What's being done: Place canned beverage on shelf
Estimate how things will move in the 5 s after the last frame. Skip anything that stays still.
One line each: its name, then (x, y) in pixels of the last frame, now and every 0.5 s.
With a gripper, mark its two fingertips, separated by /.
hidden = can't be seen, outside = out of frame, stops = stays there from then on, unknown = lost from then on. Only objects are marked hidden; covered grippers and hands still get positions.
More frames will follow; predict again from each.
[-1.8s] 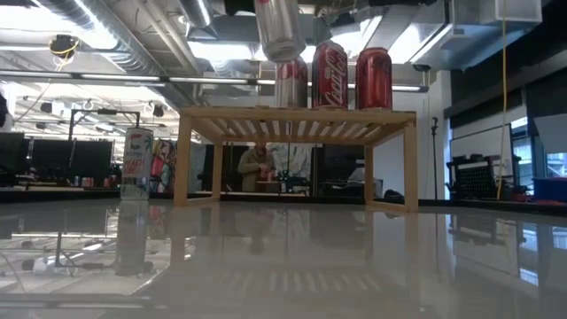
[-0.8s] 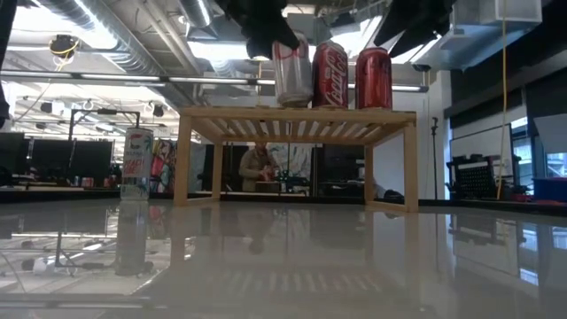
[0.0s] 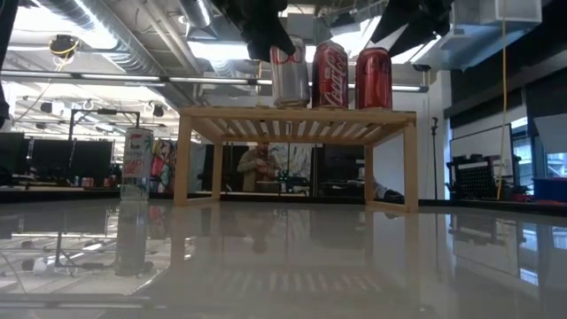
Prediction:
tall white Celsius can: (136, 164) (136, 164) (136, 164) (136, 164) (136, 164) (136, 164) (136, 164) (137, 164) (145, 140) (171, 94) (208, 67)
robot's left gripper: (291, 66)/(294, 52) (290, 71)/(294, 58) (288, 49)/(293, 30) (218, 65)/(228, 51) (155, 88)/(177, 87) (131, 120)/(159, 121) (131, 131)/(159, 134) (131, 142)/(156, 145) (139, 132)/(153, 132) (163, 64)/(176, 59) (208, 41)/(220, 30)

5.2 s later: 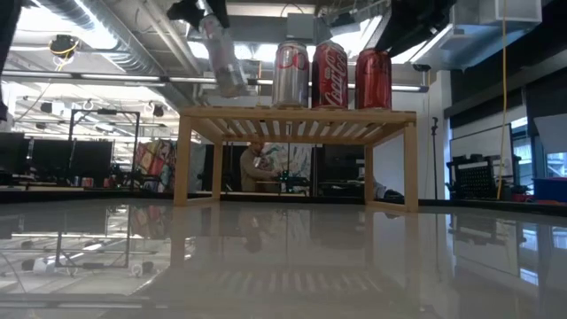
tall white Celsius can: (222, 56) (233, 63) (244, 71) (247, 74) (246, 74) (247, 73) (250, 71) (249, 71) (251, 72) (254, 74) (256, 75)
robot's left gripper: (213, 39)/(225, 28) (228, 50)/(240, 40) (234, 55)/(246, 44) (239, 59)/(251, 48) (240, 59)/(255, 46) (242, 59)/(258, 44) (249, 54)/(264, 38) (245, 59)/(257, 45) (243, 62)/(258, 54) (246, 65)/(264, 56) (246, 65)/(267, 54)

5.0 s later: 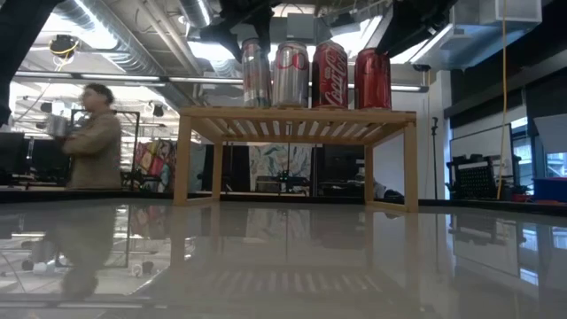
robot's left gripper: (246, 65)/(267, 54) (245, 66)/(268, 54) (247, 66)/(269, 52) (246, 59)/(267, 45) (246, 42)/(265, 27) outside outside outside outside outside outside
robot's right gripper: (377, 54)/(389, 57) (376, 54)/(389, 56) (376, 54)/(389, 56) (376, 54)/(389, 56) (376, 53)/(389, 55) (383, 36)/(390, 40) outside/(449, 15) outside outside outside outside

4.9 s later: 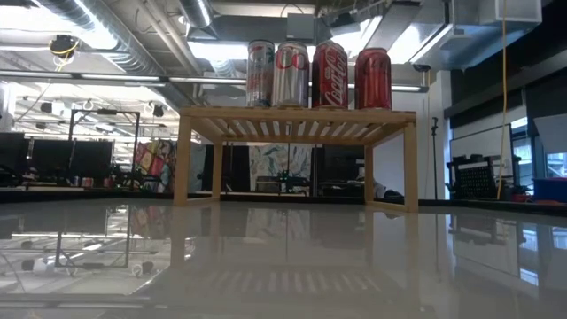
tall white Celsius can: hidden hidden hidden (446, 133) (436, 138) (424, 138) (424, 138) (424, 138) (421, 138) (417, 138) (416, 138)
robot's left gripper: outside outside outside outside outside outside outside outside (400, 21)/outside (407, 63)/(451, 26) (400, 49)/(438, 12)
robot's right gripper: outside outside outside (488, 82)/(453, 94) (463, 97)/(428, 109) (469, 56)/(412, 89) outside/(464, 3) outside/(557, 25) outside outside outside

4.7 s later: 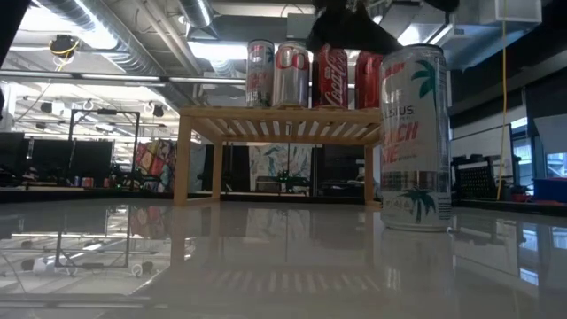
tall white Celsius can: (415, 138) (416, 139) (416, 139) (416, 139) (325, 77) (250, 27) (240, 27) (243, 43) (238, 48) (252, 62) (254, 66)
robot's left gripper: (408, 51)/(452, 11) (405, 75)/(444, 41) (405, 85)/(441, 55) (398, 92)/(430, 68) (351, 13)/outside outside (232, 5)/outside (241, 24)/(260, 18) (223, 22)/(242, 14) (243, 39)/(262, 29) (247, 46)/(265, 37)
robot's right gripper: outside outside outside outside outside outside/(533, 1) outside/(522, 5) outside/(519, 5) stops

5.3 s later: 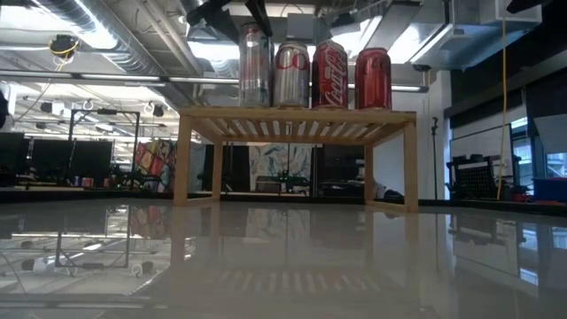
robot's left gripper: (247, 45)/(266, 36) (245, 46)/(271, 33) (252, 21)/(275, 1) outside outside outside outside outside (181, 10)/outside (148, 39)/(142, 30) (139, 70)/(133, 62)
robot's right gripper: outside/(516, 7) outside/(516, 6) outside/(525, 3) outside outside outside (456, 37)/(456, 37) (435, 48)/(435, 48) (458, 53)/(458, 53) (469, 55)/(469, 55) (471, 51)/(471, 51)

